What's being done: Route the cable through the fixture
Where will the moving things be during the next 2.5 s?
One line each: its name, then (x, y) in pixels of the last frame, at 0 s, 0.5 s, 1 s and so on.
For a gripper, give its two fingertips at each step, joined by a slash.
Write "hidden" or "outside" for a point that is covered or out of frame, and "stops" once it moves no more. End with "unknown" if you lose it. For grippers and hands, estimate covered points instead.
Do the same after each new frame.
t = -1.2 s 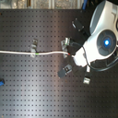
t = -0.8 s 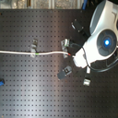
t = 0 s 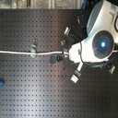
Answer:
robot's right gripper: (84, 53)/(84, 52) (85, 50)/(86, 50) (89, 49)/(90, 49) (88, 48)/(89, 48) (88, 47)/(89, 48) (88, 47)/(89, 47)

